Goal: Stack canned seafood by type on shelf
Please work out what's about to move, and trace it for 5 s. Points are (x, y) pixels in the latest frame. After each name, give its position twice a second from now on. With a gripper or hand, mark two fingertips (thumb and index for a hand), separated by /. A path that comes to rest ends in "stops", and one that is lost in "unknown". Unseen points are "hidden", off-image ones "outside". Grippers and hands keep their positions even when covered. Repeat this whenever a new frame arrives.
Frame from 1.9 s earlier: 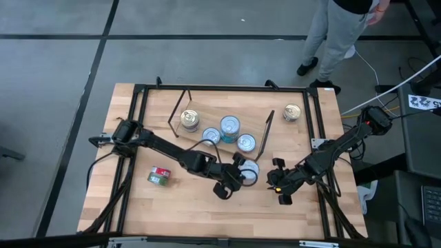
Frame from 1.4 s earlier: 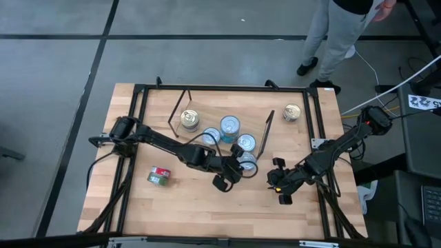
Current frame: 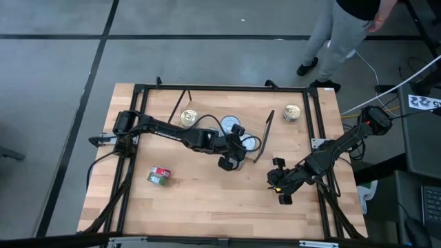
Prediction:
red can with silver lid: (235, 161) (226, 178) hidden (226, 178) (226, 178) (227, 178) (226, 174) (230, 172) (233, 169) stops
person's hand: (369, 25)/(367, 31) (380, 39)/(379, 45) (394, 60)/(393, 68) (413, 69)/(413, 79) outside outside outside outside outside outside outside
robot's left gripper: (245, 148)/(245, 148) (245, 156)/(245, 158) (236, 169)/(234, 179) (222, 180)/(218, 189) (220, 180)/(217, 187) (220, 181)/(218, 184) (223, 182)/(223, 182) (228, 180)/(228, 180) (234, 175)/(234, 175) stops
robot's right gripper: (269, 188)/(268, 183) (269, 188)/(268, 183) (267, 187)/(266, 181) (259, 187)/(258, 175) (252, 189)/(248, 177) (246, 185)/(241, 175) (246, 186)/(241, 176) (245, 183)/(241, 172) (243, 182)/(240, 172) (242, 178)/(239, 168) (241, 177)/(239, 170)

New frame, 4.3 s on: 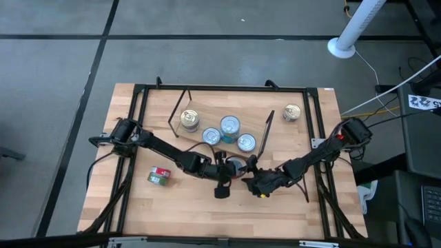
red can with silver lid: (235, 168) (236, 172) (236, 174) (236, 176) (236, 178) (238, 177) (239, 176) (242, 164) (245, 150) (247, 144) (248, 142)
robot's left gripper: (234, 176)/(234, 176) (236, 177)/(236, 177) (236, 177)/(236, 179) (236, 175)/(234, 187) (233, 174)/(230, 184) (232, 175)/(230, 181) (236, 175)/(234, 181) (241, 168)/(239, 173) (243, 149)/(241, 154) (246, 142)/(244, 148) (246, 142)/(244, 147)
robot's right gripper: (242, 179)/(239, 170) (241, 177)/(239, 168) (240, 178)/(239, 173) (239, 182)/(238, 176) (237, 183)/(237, 177) (237, 185)/(236, 175) (247, 183)/(246, 171) (264, 182)/(261, 170) (268, 179)/(265, 167) stops

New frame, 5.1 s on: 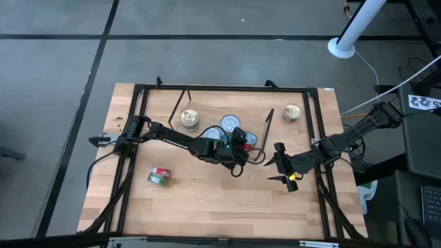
robot's left gripper: (246, 142)/(244, 147) (246, 142)/(243, 149) (247, 141)/(244, 149) (249, 138)/(247, 146) (250, 152)/(247, 160) (244, 152)/(243, 161) (220, 137)/(221, 148) stops
robot's right gripper: (268, 178)/(264, 166) (268, 178)/(264, 166) (268, 178)/(264, 166) (268, 178)/(264, 166) (269, 173)/(266, 161) (274, 138)/(278, 128) (280, 128)/(285, 120) (285, 121)/(292, 113) (290, 123)/(295, 115) (288, 123)/(293, 114) (290, 122)/(292, 118)

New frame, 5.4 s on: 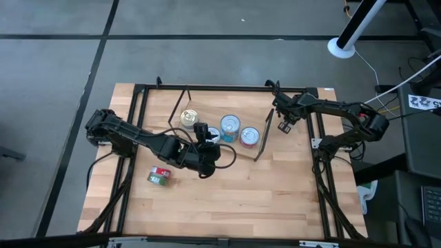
robot's right gripper: (291, 121)/(292, 120) (293, 124)/(293, 124) (288, 131)/(288, 131) (292, 132)/(292, 132) (293, 127)/(293, 127) (288, 112)/(289, 111) (291, 116)/(299, 110) (294, 119)/(303, 112) (294, 121)/(303, 114) stops

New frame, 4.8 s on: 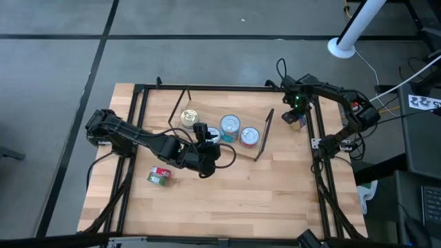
purple can with gold lid: (297, 122) (297, 112) (287, 93) (267, 77) (252, 75) (243, 76) (242, 76) stops
robot's left gripper: (217, 136)/(219, 147) (217, 136)/(219, 147) (218, 136)/(219, 147) (219, 123)/(218, 131) (226, 99)/(227, 107) (235, 91)/(235, 98) (236, 87)/(235, 93) (236, 84)/(234, 90) stops
robot's right gripper: (295, 121)/(301, 117) (295, 114)/(301, 110) (289, 90)/(295, 86) (270, 76)/(273, 76) (257, 73)/(258, 74) (248, 74)/(249, 76) (246, 74)/(248, 76) (243, 74)/(244, 76) (242, 76)/(243, 78) stops

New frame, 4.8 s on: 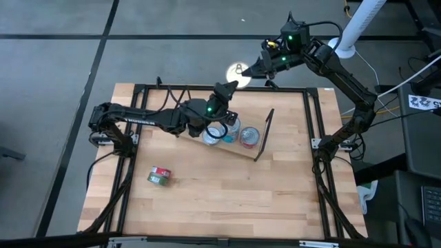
purple can with gold lid: (238, 75) (240, 77) (240, 76) (242, 72) (242, 70) (241, 77) (237, 89) (233, 98) (231, 103) stops
robot's left gripper: (237, 81)/(235, 87) (239, 82)/(236, 88) (238, 79)/(235, 84) (237, 78)/(236, 82) (237, 78)/(236, 81) (232, 76)/(231, 82) (216, 84)/(215, 91) (199, 97)/(202, 107) (199, 107)/(204, 115) (192, 81)/(198, 84) (204, 77)/(209, 80)
robot's right gripper: (242, 77)/(243, 80) (241, 81)/(243, 84) (242, 82)/(243, 85) (239, 77)/(240, 80) (238, 76)/(240, 78) (239, 81)/(240, 83) (238, 97)/(239, 97) (230, 103)/(229, 102) (229, 108)/(227, 105) stops

